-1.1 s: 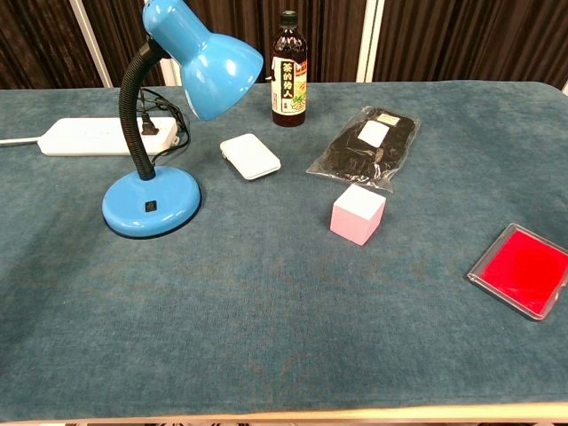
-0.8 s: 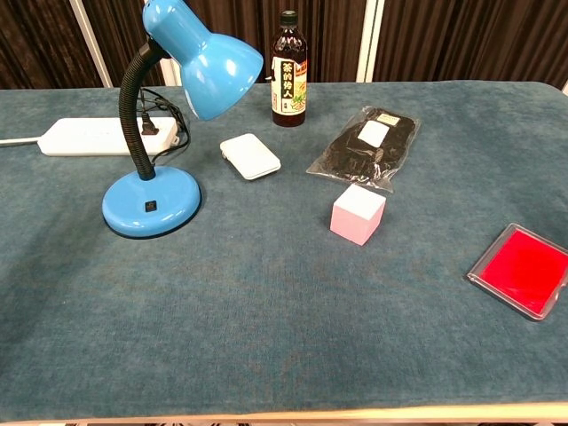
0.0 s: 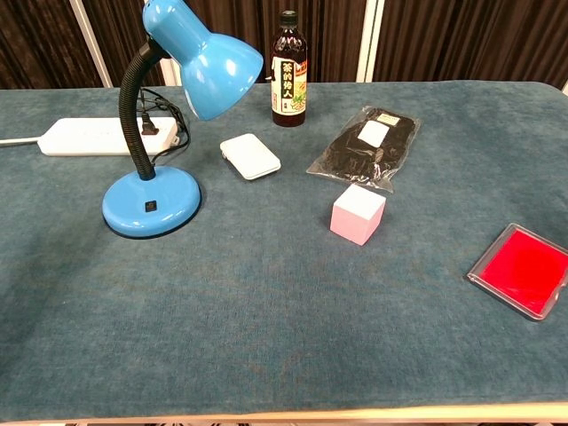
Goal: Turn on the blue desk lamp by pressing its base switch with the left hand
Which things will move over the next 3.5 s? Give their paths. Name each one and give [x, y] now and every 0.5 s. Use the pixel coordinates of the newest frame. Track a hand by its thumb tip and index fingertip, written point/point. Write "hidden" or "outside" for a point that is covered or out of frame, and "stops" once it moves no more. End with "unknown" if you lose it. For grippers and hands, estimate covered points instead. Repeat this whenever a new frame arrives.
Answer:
left robot hand: outside [13, 223]/[66, 160] [78, 241]/[124, 184] [102, 245]/[144, 192] [107, 251]/[148, 199] [115, 262]/[155, 208] [113, 269]/[155, 212] [114, 217]/[157, 132]

